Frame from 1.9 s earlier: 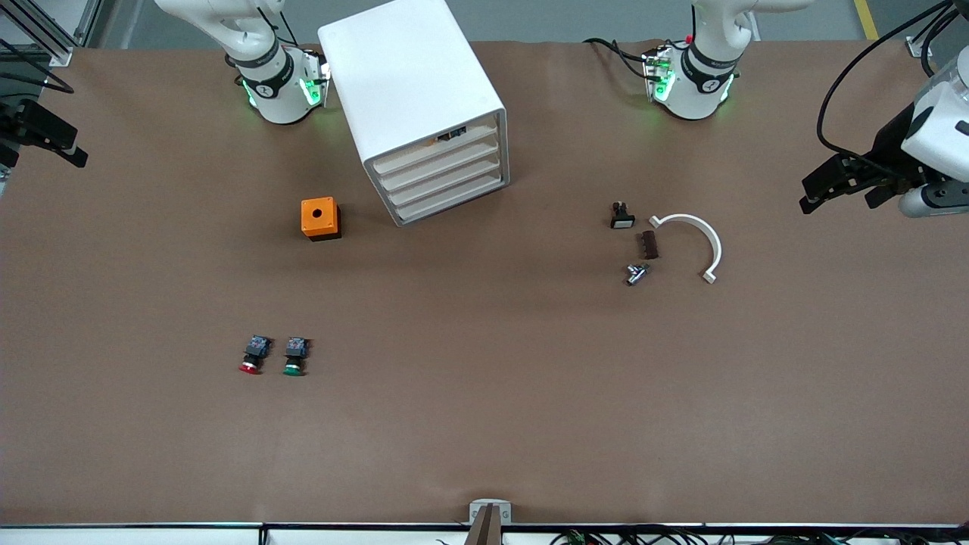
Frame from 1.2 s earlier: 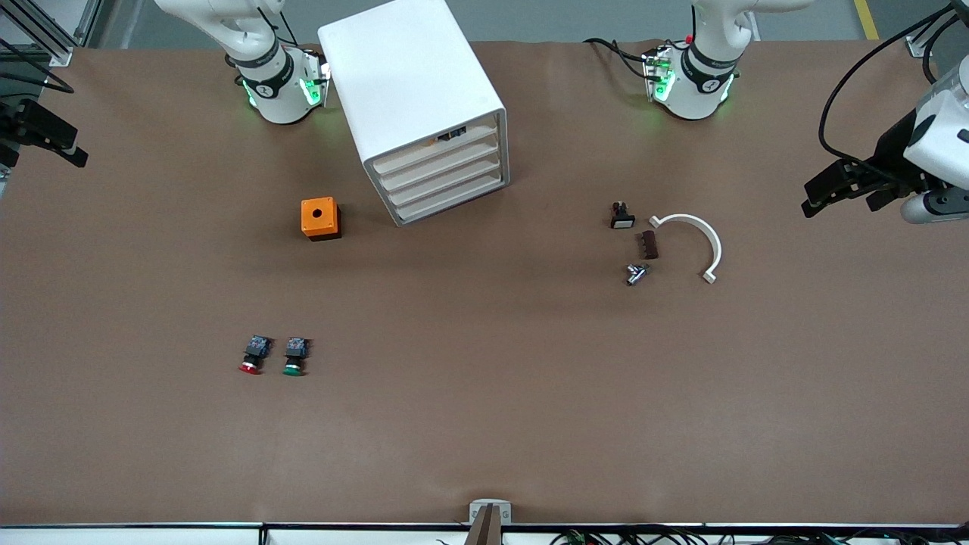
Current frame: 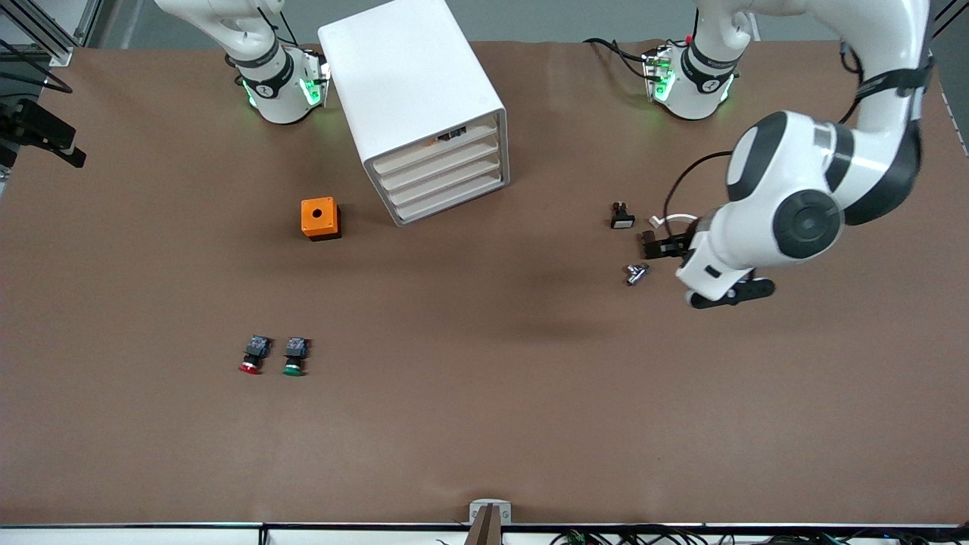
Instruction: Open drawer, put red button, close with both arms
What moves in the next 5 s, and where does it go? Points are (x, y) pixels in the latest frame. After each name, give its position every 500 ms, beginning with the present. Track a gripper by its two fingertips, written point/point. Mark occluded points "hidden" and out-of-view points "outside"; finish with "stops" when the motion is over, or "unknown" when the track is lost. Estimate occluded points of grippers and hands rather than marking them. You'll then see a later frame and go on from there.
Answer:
red push button: (254, 354) (254, 354) (254, 354) (254, 354) (254, 354) (254, 354) (254, 354) (253, 355) (249, 346) (286, 304) (380, 242)
white drawer: (424, 129) (424, 129) (424, 129) (424, 129) (424, 129) (424, 129) (424, 129) (427, 134) (435, 153) (445, 173) (449, 181)
robot's left gripper: (654, 249)/(702, 240) (566, 244)/(600, 212) (506, 232)/(521, 191) (491, 219)/(494, 185) (482, 192)/(482, 170) (474, 165)/(473, 148) (470, 147)/(469, 138) (471, 147)/(470, 143) (482, 170)/(482, 167) (493, 191)/(493, 187) (498, 202)/(498, 191)
robot's right gripper: (16, 162)/(81, 162) (57, 224)/(116, 226) (127, 298)/(176, 301) (191, 329)/(231, 342) (217, 346)/(253, 360) (227, 343)/(262, 356) (237, 337)/(270, 352) (245, 340)/(268, 350) (248, 335)/(263, 342) (290, 283)/(303, 296) (395, 222)/(406, 237)

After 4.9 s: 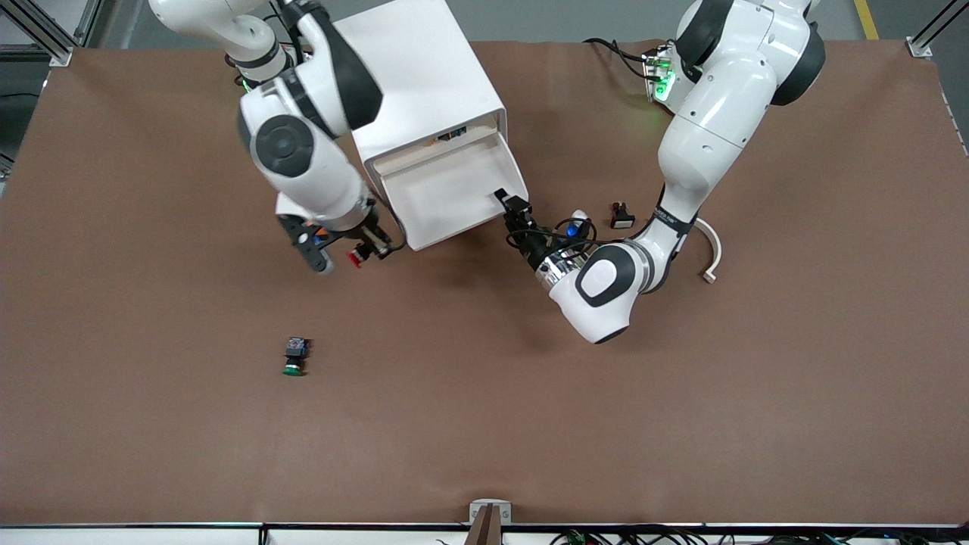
red push button: (365, 250) (427, 216) (455, 205) (464, 203) (466, 204) (466, 206) (466, 206) (466, 206) hidden hidden hidden
white drawer: (448, 180) (450, 182) (450, 182) (450, 182) (450, 182) (450, 182) (450, 182) (450, 182) (448, 178) (435, 153) (426, 132)
robot's left gripper: (497, 197)/(496, 190) (504, 230)/(511, 201) (507, 252)/(528, 216) (515, 266)/(544, 231) (513, 295)/(545, 265) (492, 301)/(528, 276) (481, 298)/(519, 275) (462, 269)/(500, 250) (450, 241)/(488, 225) (433, 214)/(470, 198) (423, 192)/(458, 174)
robot's right gripper: (376, 231)/(387, 247) (436, 200)/(447, 215) (463, 192)/(472, 207) (472, 190)/(481, 205) (457, 183)/(477, 218) (349, 203)/(386, 236) (191, 225)/(244, 238) (81, 220)/(137, 221) (46, 214)/(109, 216) (42, 206)/(105, 208) (24, 168)/(90, 171)

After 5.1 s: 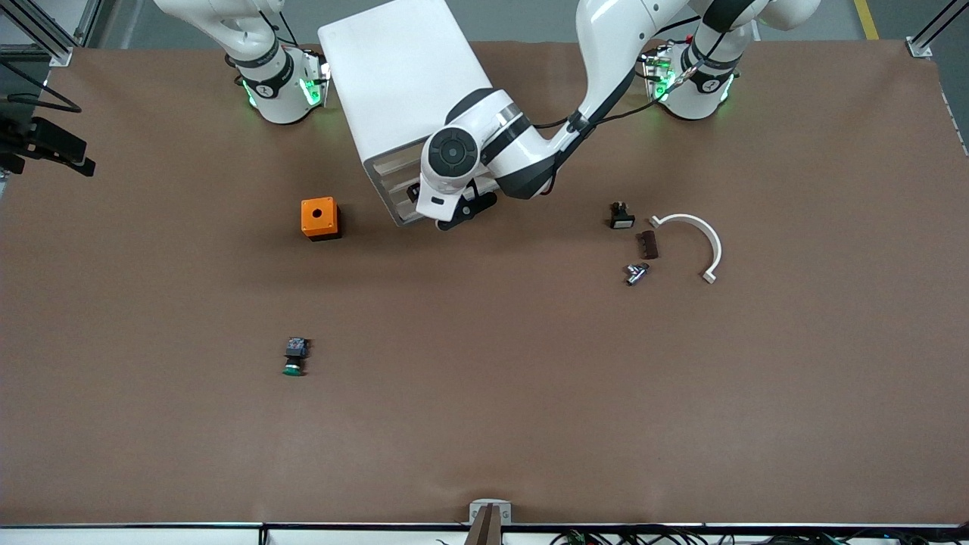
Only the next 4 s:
robot's left gripper: (422, 191)/(457, 172) (417, 195)/(452, 174) (432, 230)/(465, 206) (510, 260)/(550, 234) (636, 228)/(687, 212) (746, 222)/(800, 214) (766, 206)/(821, 200) (784, 193)/(837, 187) (805, 179)/(864, 173)

